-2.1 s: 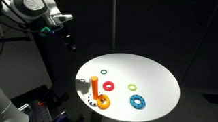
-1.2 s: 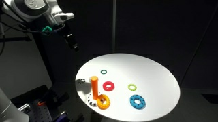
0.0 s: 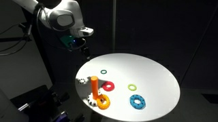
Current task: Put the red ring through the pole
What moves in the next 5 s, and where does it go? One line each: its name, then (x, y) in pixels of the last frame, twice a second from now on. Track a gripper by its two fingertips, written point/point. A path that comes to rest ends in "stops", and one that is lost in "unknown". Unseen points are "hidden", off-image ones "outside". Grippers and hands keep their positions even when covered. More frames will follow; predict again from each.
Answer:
gripper: (88, 61)/(83, 57) (89, 62)/(84, 57) (94, 65)/(90, 59) (101, 69)/(98, 62) (107, 75)/(104, 66) (109, 83)/(106, 74) (114, 84)/(110, 75) (112, 86)/(108, 78) (111, 89)/(107, 81) (112, 90)/(108, 82) (113, 91)/(109, 83)

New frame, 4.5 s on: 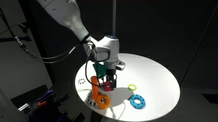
red ring: (109, 86) (109, 86) (109, 86) (109, 86) (109, 86) (109, 86) (109, 87) (109, 86) (108, 79) (105, 73) (100, 69)
gripper: (112, 90)/(108, 82) (113, 91)/(109, 82) (113, 92)/(109, 84) (113, 93)/(109, 84) (113, 93)/(109, 85) (113, 93)/(109, 85) (113, 92)/(110, 87) (112, 89)/(111, 87) (114, 81)/(112, 79) (109, 75)/(108, 73) (103, 72)/(102, 69)

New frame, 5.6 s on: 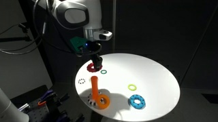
red ring: (94, 67) (95, 71) (94, 74) (93, 77) (93, 77) (93, 77) (93, 77) stops
gripper: (97, 71)/(96, 69) (98, 75)/(97, 73) (97, 79)/(95, 76) (94, 82)/(93, 79) (94, 84)/(93, 80) (95, 83)/(94, 80) (95, 82)/(94, 79) (95, 82)/(94, 79) (95, 83)/(94, 80) (96, 85)/(93, 76) (98, 85)/(94, 75)

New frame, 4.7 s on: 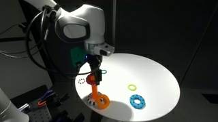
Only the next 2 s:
red ring: (93, 79) (93, 79) (93, 78) (94, 88) (95, 95)
gripper: (97, 85)/(93, 75) (99, 85)/(95, 75) (102, 87)/(98, 76) (105, 89)/(101, 78) (105, 91)/(100, 80)

